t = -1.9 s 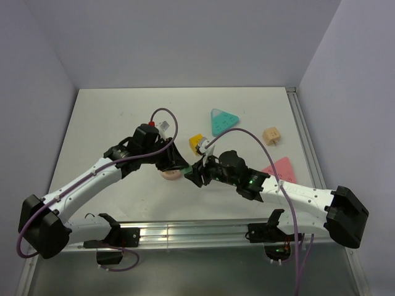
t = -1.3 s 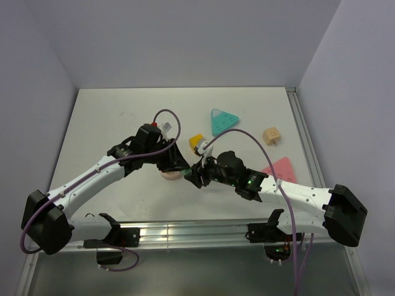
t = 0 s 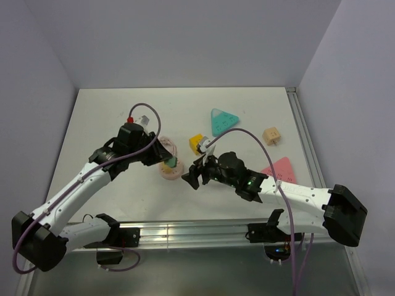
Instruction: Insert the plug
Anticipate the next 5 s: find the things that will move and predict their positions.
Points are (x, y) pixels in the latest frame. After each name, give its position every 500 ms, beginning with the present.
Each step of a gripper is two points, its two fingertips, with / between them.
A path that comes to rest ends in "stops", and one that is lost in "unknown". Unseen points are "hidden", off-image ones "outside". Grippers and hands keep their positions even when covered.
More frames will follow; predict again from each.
small green plug: (172, 162) (159, 159) (147, 156) (148, 156) (152, 158) (157, 159) (161, 160) (162, 158) (164, 161) stops
round pink socket: (172, 169) (172, 169) (172, 169) (164, 169) stops
small yellow plug: (165, 166) (165, 166) (165, 166) (158, 166) (154, 166) stops
robot's left gripper: (167, 158)/(171, 156) (148, 151)/(153, 149) (141, 153)/(146, 151) (139, 153)/(144, 151) (147, 155)/(152, 152) (153, 157)/(158, 155) (158, 156)/(163, 154) (157, 154)/(163, 152) (159, 157)/(165, 155) stops
robot's right gripper: (182, 176)/(193, 163) (185, 158)/(185, 158) (185, 161)/(185, 161) (171, 173)/(171, 173) (179, 160)/(179, 160) (193, 158)/(193, 158) stops

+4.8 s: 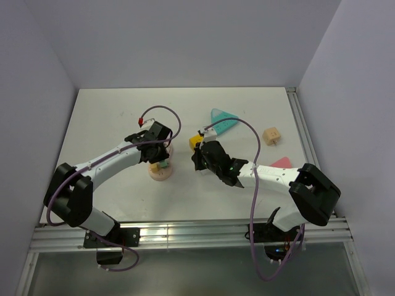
robot's left gripper: (159, 159)/(164, 157) (160, 159)/(166, 157) (164, 158)/(169, 156) (165, 159)/(171, 158) (164, 160)/(170, 158) (168, 163)/(173, 161) stops
robot's right gripper: (193, 157)/(193, 157) (192, 156)/(192, 156) (193, 158)/(193, 158) (192, 157)/(192, 157) (192, 159)/(192, 159) (191, 158)/(191, 158) (191, 158)/(191, 158) (191, 158)/(191, 158) (188, 167)/(188, 167) (183, 169)/(183, 169) (180, 171)/(180, 171)

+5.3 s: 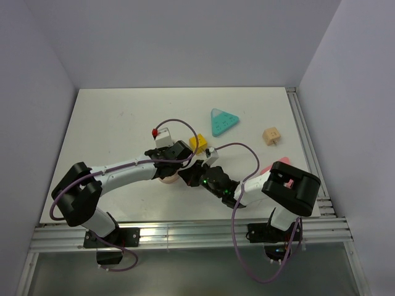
robot's left gripper: (170, 164)/(175, 162) (170, 166)/(176, 164) (163, 172)/(177, 169) (163, 168)/(179, 164) (148, 159)/(167, 152) (125, 163)/(141, 152) (126, 162)/(142, 151) stops
robot's right gripper: (179, 172)/(179, 172) (178, 171)/(178, 171) (179, 174)/(179, 174) (178, 171)/(178, 171) (165, 168)/(165, 168) (163, 172)/(163, 172) (157, 165)/(157, 165) (159, 167)/(159, 167) (158, 160)/(158, 160) (166, 164)/(166, 164) (168, 160)/(168, 160)

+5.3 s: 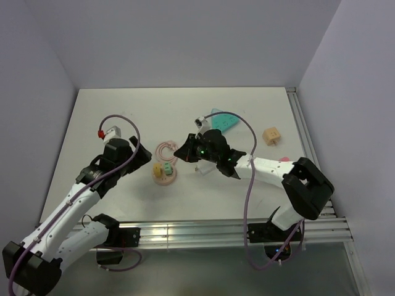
round pink socket: (164, 175) (164, 175) hidden hidden (150, 166) (130, 154) hidden hidden (130, 154) stops
small yellow plug: (157, 170) hidden hidden hidden hidden (125, 147) hidden hidden hidden hidden (125, 147)
yellow cube adapter: hidden (198, 144) (198, 144) (198, 144) (198, 144) (198, 144) (198, 144) (198, 144) (198, 144) (196, 145) (187, 150)
teal triangular power strip: (223, 121) (223, 121) (223, 121) (223, 121) (223, 121) (223, 121) (223, 121) (223, 121) (222, 123) (217, 132) (209, 155)
robot's left gripper: (134, 163)/(150, 153) (149, 170)/(168, 163) (160, 178)/(180, 174) (178, 179)/(198, 176) (168, 171)/(185, 163) (156, 157)/(174, 150) (146, 154)/(165, 148) (141, 163)/(159, 157) (139, 164)/(158, 158) (142, 163)/(160, 157) (152, 147)/(171, 141)
robot's right gripper: (175, 153)/(175, 153) (193, 149)/(209, 148) (211, 151)/(226, 152) (218, 149)/(232, 151) (219, 148)/(233, 151) (215, 141)/(233, 145) (209, 115)/(228, 119) (217, 107)/(233, 113) (214, 102)/(228, 108) (206, 120)/(220, 125) (201, 148)/(216, 150)

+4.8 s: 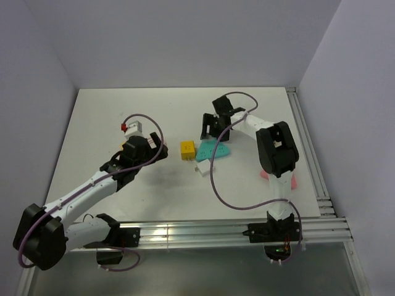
yellow cube adapter: (188, 150) (186, 150) (186, 150) (186, 150) (182, 153) (182, 160) (168, 182) (167, 184) (166, 185) (168, 184) (170, 184)
teal triangular power strip: (211, 150) (207, 162) stops
white charger plug: (204, 167) (207, 179) (207, 179) (207, 179) (207, 179) (207, 179) (207, 179) hidden hidden hidden hidden
robot's left gripper: (148, 154)/(166, 148) (154, 142)/(173, 137) (152, 149)/(170, 144) (140, 144)/(158, 137) (139, 143)/(157, 137) (142, 145)/(160, 139) (135, 151)/(152, 142) (132, 161)/(148, 151) (127, 161)/(144, 150) (127, 162)/(144, 150) (137, 162)/(153, 152)
robot's right gripper: (202, 139)/(217, 141) (199, 151)/(214, 152) (192, 140)/(210, 140) (179, 145)/(197, 143) (177, 151)/(189, 149) (177, 159)/(189, 155) (170, 179)/(176, 172) (168, 187)/(184, 174) (155, 186)/(173, 175) (167, 193)/(179, 180) (181, 187)/(194, 173)

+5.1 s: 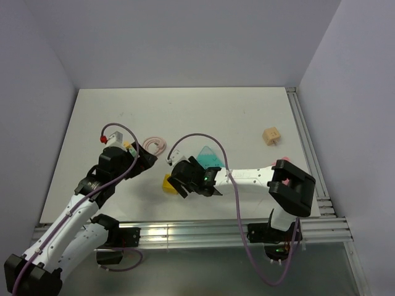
yellow cube adapter: (170, 184) (170, 182) (168, 176) stops
robot's left gripper: (139, 166)/(155, 157) (140, 164)/(156, 156) (144, 165)/(159, 159) (145, 164)/(159, 163) (150, 165)/(164, 170) (160, 158)/(177, 167) (163, 156)/(181, 167) (156, 163)/(171, 177) (153, 170)/(167, 184) (158, 171)/(171, 183) (161, 169)/(170, 177)
robot's right gripper: (182, 187)/(195, 174) (177, 188)/(190, 176) (180, 175)/(193, 165) (181, 158)/(195, 151) (188, 153)/(203, 148) (190, 154)/(204, 149) (198, 153)/(213, 150) (204, 149)/(219, 147) stops

